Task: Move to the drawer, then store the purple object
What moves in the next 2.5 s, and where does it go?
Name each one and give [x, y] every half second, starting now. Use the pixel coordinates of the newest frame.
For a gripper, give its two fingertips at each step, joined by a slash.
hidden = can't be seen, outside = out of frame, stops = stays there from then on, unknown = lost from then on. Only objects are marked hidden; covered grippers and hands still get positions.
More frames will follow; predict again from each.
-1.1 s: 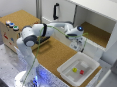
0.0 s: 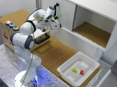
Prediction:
small purple object: [44, 30] [36, 30] hidden hidden hidden hidden
gripper: [47, 28]/[44, 29] [37, 28]/[35, 29] [33, 30]/[31, 31] [33, 33]/[31, 34] [33, 32]/[29, 33] [33, 27]/[28, 29]

